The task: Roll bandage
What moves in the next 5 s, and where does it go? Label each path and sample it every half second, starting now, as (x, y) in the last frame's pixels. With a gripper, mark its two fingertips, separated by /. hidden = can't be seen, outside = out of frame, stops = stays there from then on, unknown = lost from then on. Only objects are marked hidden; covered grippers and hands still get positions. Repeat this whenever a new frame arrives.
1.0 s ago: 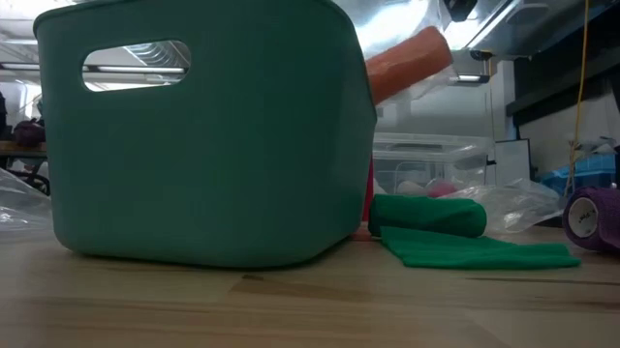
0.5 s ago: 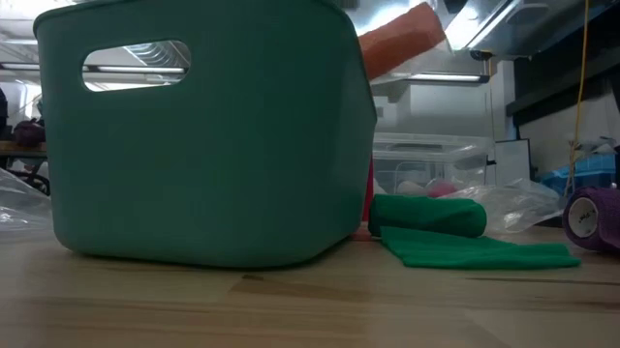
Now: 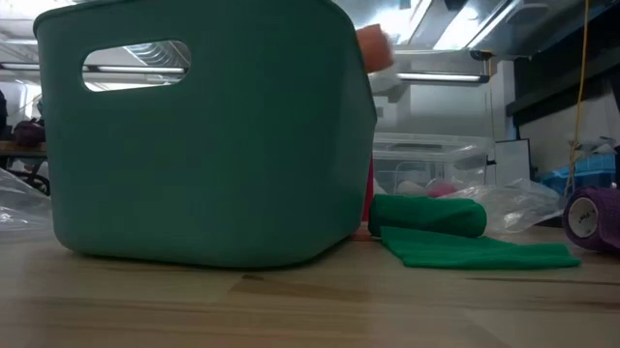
robot's left gripper: (322, 9)/(322, 9) (265, 34)/(265, 34) (263, 92)/(263, 92) (271, 122)/(271, 122) (275, 118)/(278, 107) (227, 30)/(223, 14) (172, 30)/(161, 11) (172, 75)/(160, 60) (171, 91)/(159, 79) (166, 117)/(155, 105) (166, 116)/(156, 106)
robot's right gripper: outside outside outside outside outside outside outside (509, 52)/(499, 65) (505, 71)/(495, 82) stops

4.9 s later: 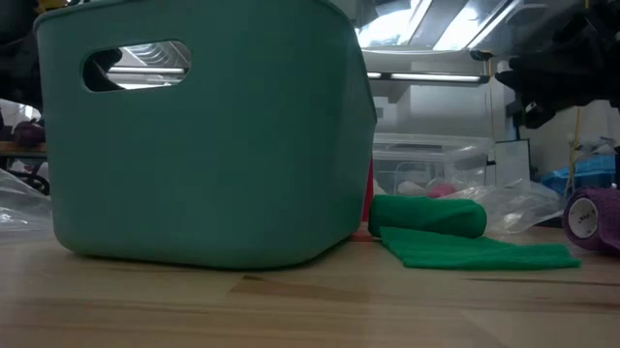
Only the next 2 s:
robot's left gripper: (166, 116)/(156, 106) (167, 95)/(156, 82) (166, 75)/(155, 60) stops
robot's right gripper: (505, 72)/(495, 83) (505, 72)/(495, 82) (505, 72)/(495, 82) (505, 72)/(495, 82) (524, 60)/(509, 73)

